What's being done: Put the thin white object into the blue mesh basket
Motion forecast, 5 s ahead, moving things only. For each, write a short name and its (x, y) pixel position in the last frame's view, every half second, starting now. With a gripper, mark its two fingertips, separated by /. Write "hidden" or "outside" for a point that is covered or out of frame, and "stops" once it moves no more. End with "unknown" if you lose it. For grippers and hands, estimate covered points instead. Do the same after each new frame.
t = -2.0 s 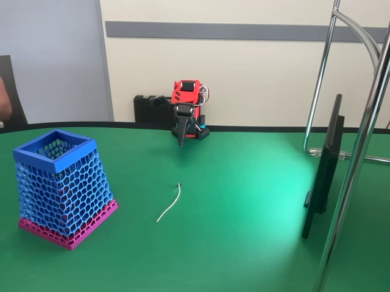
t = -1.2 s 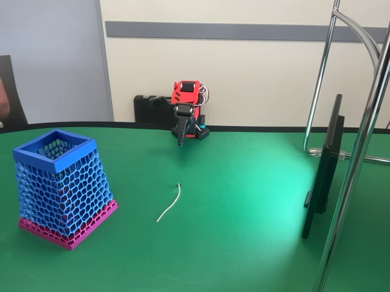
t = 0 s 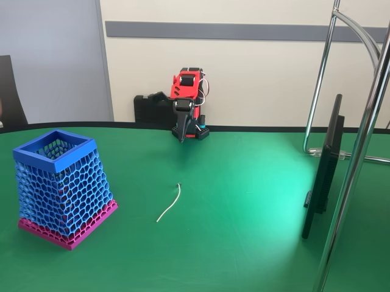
gripper: (181, 144)/(181, 144) (186, 138)/(186, 138) (182, 149)/(182, 149) (177, 158)/(177, 158) (178, 171)/(177, 171) (180, 179)/(173, 180) (184, 183)/(175, 184) (184, 186)/(175, 187) (182, 188)/(173, 189) (181, 189)/(176, 189) (181, 189)/(179, 189)

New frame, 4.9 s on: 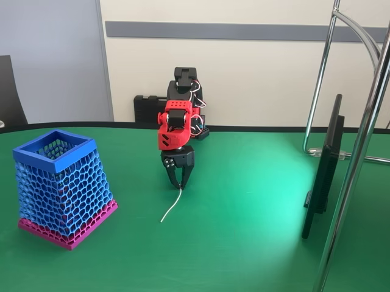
thin white cable: (174, 204) (174, 204) (167, 180) (149, 140) (106, 63) (75, 54) (54, 80) (45, 126) hidden hidden hidden
gripper: (181, 189)/(179, 189) (181, 189)/(179, 189) (177, 177)/(175, 177) (154, 147)/(152, 147) (108, 84)/(106, 83) (74, 84)/(73, 82) (51, 105)/(49, 104) (54, 127)/(51, 124) (59, 141)/(38, 124) (61, 126)/(43, 111) (112, 97)/(103, 90)

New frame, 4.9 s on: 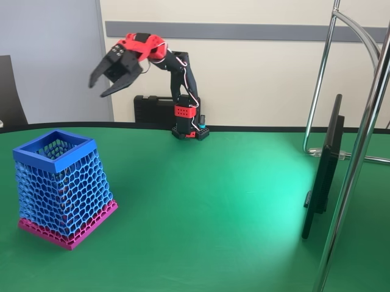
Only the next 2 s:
gripper: (98, 99)/(87, 90) (160, 100)/(157, 98) (178, 125)/(178, 125) (181, 144)/(181, 144) (182, 146)/(182, 146)

